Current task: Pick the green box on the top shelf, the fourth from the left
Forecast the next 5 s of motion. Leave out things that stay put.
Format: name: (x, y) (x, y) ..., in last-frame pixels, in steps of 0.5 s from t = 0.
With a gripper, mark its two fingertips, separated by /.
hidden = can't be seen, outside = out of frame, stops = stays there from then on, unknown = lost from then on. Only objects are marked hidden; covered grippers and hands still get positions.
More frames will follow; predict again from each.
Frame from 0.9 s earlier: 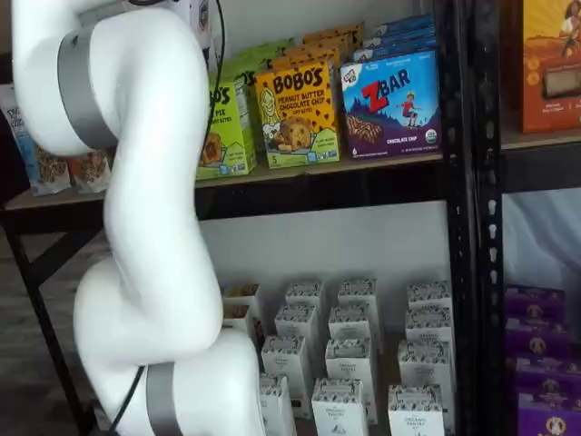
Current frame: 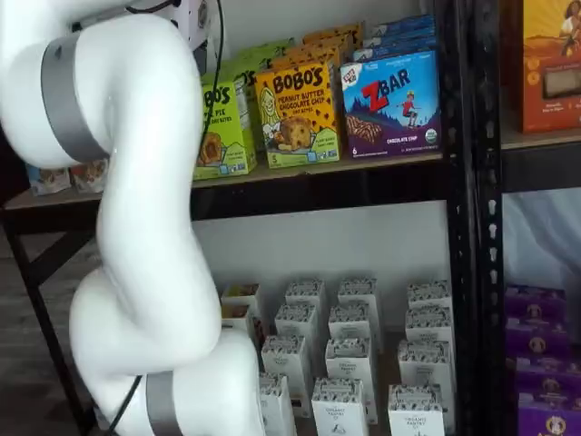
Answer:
robot gripper: (182, 104)/(195, 100) (197, 105)/(209, 101) (210, 106)/(220, 102) (214, 104)/(225, 101) (217, 106)/(227, 104) (217, 112)/(227, 109) stops

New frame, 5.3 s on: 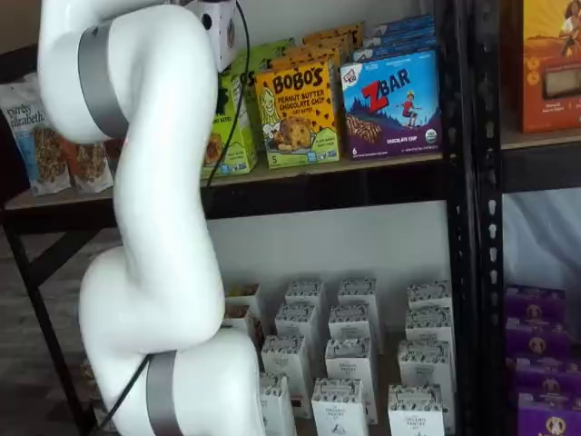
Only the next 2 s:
green Bobo's apple pie box: (220, 127) (213, 126) (200, 128) (201, 136) (205, 144)
robot gripper: (221, 115)/(223, 113) (215, 111)/(218, 108) (204, 111)/(208, 109) (203, 120)/(207, 117) (204, 130)/(209, 126)

